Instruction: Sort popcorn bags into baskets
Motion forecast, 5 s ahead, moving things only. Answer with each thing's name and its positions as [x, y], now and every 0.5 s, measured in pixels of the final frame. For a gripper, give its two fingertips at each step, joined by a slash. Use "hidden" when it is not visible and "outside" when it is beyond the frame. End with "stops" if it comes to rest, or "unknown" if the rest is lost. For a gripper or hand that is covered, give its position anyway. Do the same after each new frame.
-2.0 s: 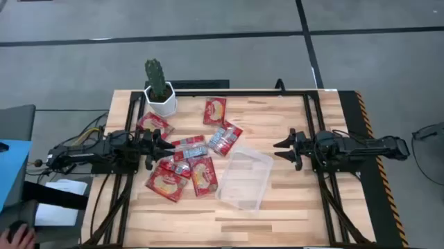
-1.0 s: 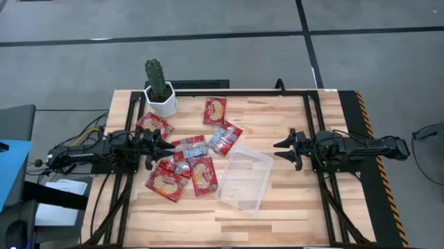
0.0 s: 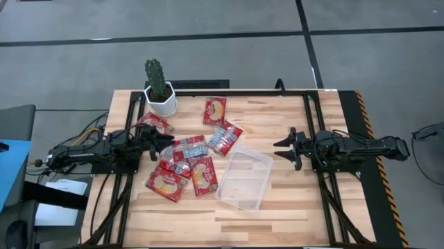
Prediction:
red popcorn bag, front side up: [155, 126] [155, 126] [155, 126] [155, 126] [156, 126] [156, 125] [159, 126] [166, 126] [179, 127] [197, 132] [219, 138]
red popcorn bag with blue label: hidden hidden [153, 136] [153, 136] [153, 135] [153, 135] [157, 135] [163, 136] stops
robot's left gripper: [175, 137]/[175, 141] [172, 132]/[173, 137] [164, 122]/[172, 126] [146, 121]/[155, 121] [145, 133]/[154, 132] [149, 132]/[157, 129] [154, 130]/[154, 130] [165, 129]/[165, 129] [180, 130]/[180, 130] [192, 136]/[192, 136] [216, 136]/[216, 136]
robot's right gripper: [275, 153]/[274, 145] [274, 148]/[274, 141] [275, 137]/[275, 135] stops

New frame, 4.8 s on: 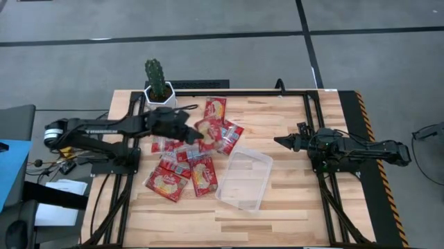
red popcorn bag, front side up: [210, 133] [234, 145] [238, 168] [240, 189] [241, 192] [240, 191] stops
robot's left gripper: [205, 135]/[205, 135] [230, 140]/[230, 140] [238, 163]/[238, 163] [243, 179]/[243, 180] [243, 184]/[243, 184] [243, 183]/[239, 184] [248, 166]/[241, 171] [209, 132]/[207, 138] [192, 137]/[192, 145] [193, 135]/[192, 147] [191, 145]/[191, 148]

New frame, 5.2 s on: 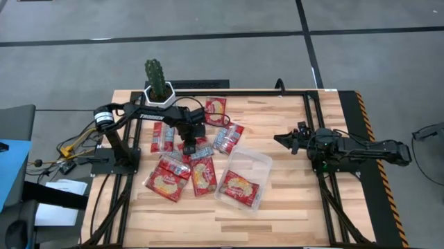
red popcorn bag with blue label: [195, 149] [198, 145] [216, 139] [235, 143] [245, 154] [246, 165] stops
robot's left gripper: [192, 146]/[192, 146] [196, 142]/[196, 142] [219, 130]/[219, 130] [236, 137]/[236, 137] [247, 149]/[247, 149] [248, 158]/[248, 159] [250, 159]/[248, 161] [252, 132]/[248, 140] [214, 91]/[218, 96] [207, 99]/[212, 103] [207, 104]/[212, 107]
robot's right gripper: [274, 138]/[275, 137] [274, 138]/[275, 137] [277, 126]/[278, 125] [281, 116]/[283, 115] [281, 118]/[282, 117] stops

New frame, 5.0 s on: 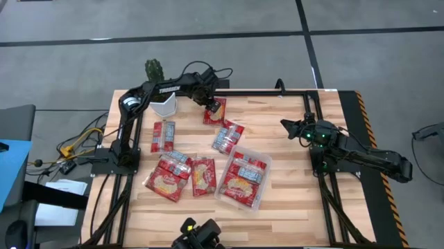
red popcorn bag, front side up: [215, 111] [218, 112] [221, 112] [223, 112] [233, 131] [237, 158] [240, 173] [244, 180] [241, 187] [239, 190] [239, 191]
robot's left gripper: [207, 104]/[212, 107] [209, 113]/[214, 115] [213, 117]/[213, 117] [217, 106]/[217, 106] [231, 128]/[231, 128] [235, 154]/[235, 154] [238, 165]/[238, 165] [245, 177]/[245, 177] [244, 181]/[244, 181] [242, 183]/[240, 186] [252, 165]/[249, 172]

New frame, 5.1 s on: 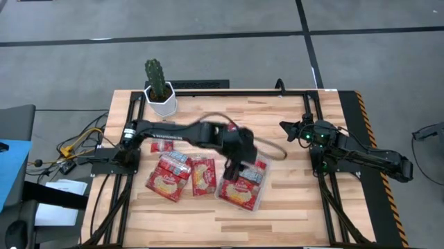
red popcorn bag with blue label: [229, 138] hidden [230, 138] [230, 138] [232, 139] [229, 139] [223, 137] [216, 135] [216, 140] stops
robot's left gripper: [253, 159]/[250, 167] [227, 139]/[225, 148] [217, 129]/[220, 135] [219, 125]/[224, 134] [218, 135]/[223, 143] [215, 142]/[215, 142] [215, 132]/[215, 132] [208, 132]/[208, 132] stops
robot's right gripper: [280, 123]/[282, 123] [280, 123]/[282, 122] [280, 122]/[283, 122] [281, 121]/[283, 121] [281, 121]/[283, 121] [281, 122]/[283, 121] [281, 122]/[283, 121] [281, 122]/[283, 121] [276, 128]/[277, 126] [269, 121]/[272, 114] [245, 121]/[247, 112]

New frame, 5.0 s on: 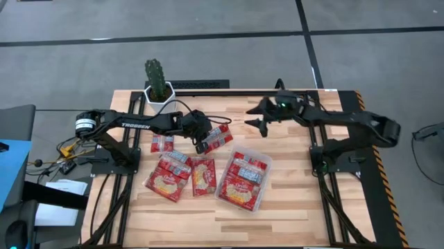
red popcorn bag with blue label: [215, 139] [215, 138] [216, 141] [216, 144] [217, 143] [219, 142] [220, 142] [222, 138] [231, 130] [242, 156] [241, 155]
robot's left gripper: [210, 133]/[210, 133] [210, 132]/[210, 132] [212, 132]/[212, 132] [211, 132]/[211, 132] [213, 129]/[213, 139] [212, 133]/[213, 144] [210, 142]/[210, 143] [219, 131]/[219, 131] [229, 122]/[229, 122] [241, 143]/[241, 143] [229, 121]/[229, 121]
robot's right gripper: [245, 121]/[247, 112] [231, 125]/[232, 118] [224, 131]/[225, 124] [225, 137]/[225, 128] [240, 124]/[240, 115] [247, 123]/[247, 113] [251, 120]/[252, 110] [267, 118]/[267, 108] [281, 119]/[282, 109] [286, 122]/[287, 111] [288, 126]/[289, 116]

